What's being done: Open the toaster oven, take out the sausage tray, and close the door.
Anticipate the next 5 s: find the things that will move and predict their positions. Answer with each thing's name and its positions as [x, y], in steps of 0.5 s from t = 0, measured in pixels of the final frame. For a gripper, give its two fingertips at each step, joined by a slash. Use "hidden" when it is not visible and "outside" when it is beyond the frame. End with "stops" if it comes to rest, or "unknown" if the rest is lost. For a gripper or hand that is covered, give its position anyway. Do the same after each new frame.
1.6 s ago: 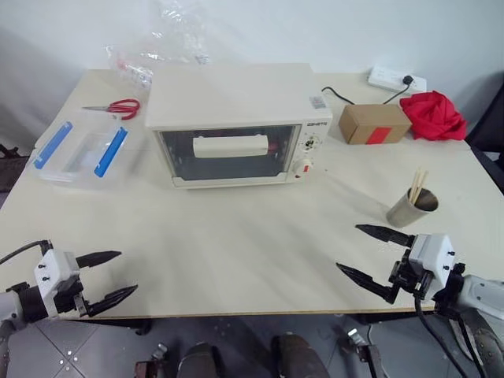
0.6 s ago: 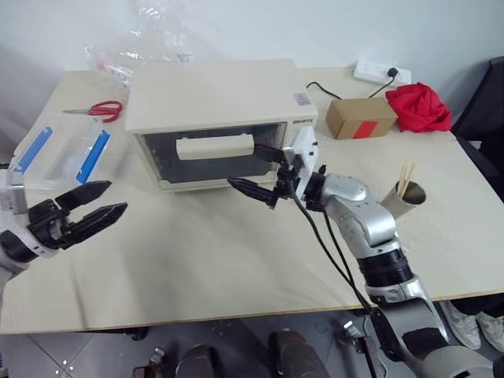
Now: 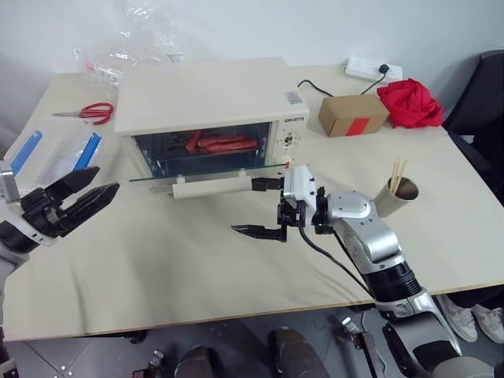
white toaster oven: [209, 124] [213, 127] [216, 131] [217, 134] [222, 129] [226, 126] [226, 125] [221, 125] [204, 127] [185, 128] [176, 128]
glass oven door with white handle: [210, 179] [215, 193] [220, 207] [224, 218] [227, 218] [229, 218] [229, 218] [227, 219] [217, 224] [205, 227] [199, 228]
metal baking tray: [206, 146] hidden hidden hidden hidden [219, 149] [220, 145] [216, 145] [200, 148] [183, 150] [174, 150]
red sausage: [194, 140] hidden hidden hidden hidden [203, 146] [194, 141] [190, 141] [174, 144] [158, 147] [150, 148]
red sausage: [220, 139] hidden hidden hidden hidden [234, 142] [232, 131] [229, 131] [213, 133] [197, 134] [190, 135]
red sausage: [232, 146] hidden hidden hidden hidden [244, 148] [242, 139] [238, 139] [223, 140] [208, 140] [201, 141]
left gripper: [100, 168]/[120, 183] [133, 183]/[146, 194] [165, 198]/[171, 204] [187, 208]/[188, 210] [178, 187]/[179, 190] [172, 172]/[173, 176] [178, 188]/[179, 192] [181, 216]/[185, 221] [149, 205]/[163, 218] [142, 206]/[162, 224] [143, 199]/[163, 216]
right gripper: [235, 183]/[231, 228] [264, 192]/[258, 235] [294, 201]/[286, 242] [312, 196]/[299, 235] [308, 190]/[294, 229] [306, 187]/[291, 224] [304, 188]/[288, 225] [271, 166]/[259, 208] [216, 145]/[211, 177] [199, 144]/[197, 168] [200, 148]/[199, 165]

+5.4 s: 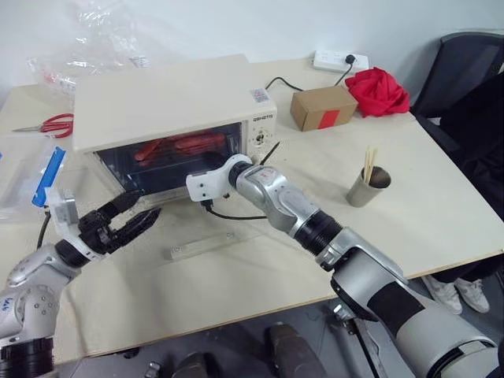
white toaster oven: [173, 128] [178, 127] [190, 126] [201, 125] [206, 124] [209, 124] [214, 125] [216, 125] [222, 125] [228, 124] [239, 124]
glass oven door with white handle: [198, 228] [201, 228] [208, 225] [216, 223] [219, 221] [221, 221] [224, 220] [224, 220] [227, 219] [230, 218] [237, 217]
metal baking tray: [172, 150] [183, 162] [199, 185] [211, 202] [211, 204] [208, 207] [205, 209] [197, 225] [174, 240] [123, 240] [76, 233]
red sausage: [148, 149] [161, 162] [180, 188] [197, 205] [201, 209] [198, 212] [197, 214] [196, 230] [174, 245] [120, 249] [76, 250]
red sausage: [188, 135] [197, 151] [215, 178] [230, 194] [233, 196] [230, 198] [228, 199] [226, 219] [205, 229] [153, 218] [108, 209]
red sausage: [199, 141] [209, 160] [229, 190] [244, 202] [248, 203] [245, 204] [244, 206] [238, 225] [217, 233] [167, 219] [123, 206]
left gripper: [143, 191]/[161, 208] [131, 163]/[140, 176] [135, 176]/[143, 186] [153, 212]/[156, 217] [165, 214]/[166, 217] [179, 214]/[180, 218] [187, 213]/[187, 217] [180, 228]/[181, 232] [155, 246]/[156, 251] [108, 254]/[110, 259] [65, 258]/[68, 262]
right gripper: [202, 155]/[202, 161] [212, 172]/[213, 176] [231, 197]/[232, 201] [247, 207]/[249, 211] [251, 207]/[252, 211] [249, 208]/[251, 212] [248, 209]/[250, 213] [255, 203]/[259, 227] [295, 200]/[291, 243] [312, 212]/[302, 247] [323, 220]/[309, 247]

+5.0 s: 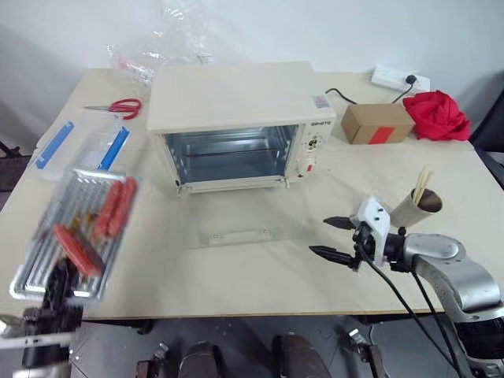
white toaster oven: [239, 124] [234, 126] [238, 125] [242, 125] [243, 124] [243, 124] [256, 126] [270, 129] [281, 131] [274, 129] [262, 126]
glass oven door with white handle: [237, 217] [234, 218] [235, 212] [235, 178] [235, 158] [234, 158] [246, 158] [260, 160] [270, 161] [263, 161] [253, 161]
metal baking tray: [76, 233] [71, 207] [77, 206] [88, 209] [106, 222] [161, 250] [220, 251] [256, 257] [268, 259] [262, 261] [257, 262]
red sausage: [76, 250] [65, 222] [71, 220] [85, 222] [106, 232] [165, 255] [214, 256] [247, 262] [258, 266] [253, 267] [247, 268]
red sausage: [108, 209] [74, 183] [76, 186] [95, 186] [127, 197] [197, 232] [251, 244] [282, 253] [293, 258] [289, 260] [283, 262]
red sausage: [123, 206] [94, 179] [99, 179] [121, 184] [150, 199] [208, 237] [259, 257] [287, 273] [297, 280] [291, 282] [284, 285]
left gripper: [65, 258]/[68, 262] [61, 227]/[62, 231] [65, 224]/[67, 228] [76, 227]/[78, 231] [92, 237]/[94, 241] [143, 258]/[145, 262] [197, 250]/[197, 255] [230, 249]/[229, 254] [244, 251]/[241, 255] [225, 243]/[223, 254] [161, 235]/[169, 261]
right gripper: [323, 220]/[309, 247] [320, 223]/[310, 235] [284, 222]/[283, 225] [300, 179]/[298, 183] [320, 171]/[317, 180] [332, 209]/[324, 243] [356, 234]/[344, 278] [368, 248]/[352, 295] [366, 244]/[349, 290] [365, 240]/[351, 286] [369, 241]/[363, 289]

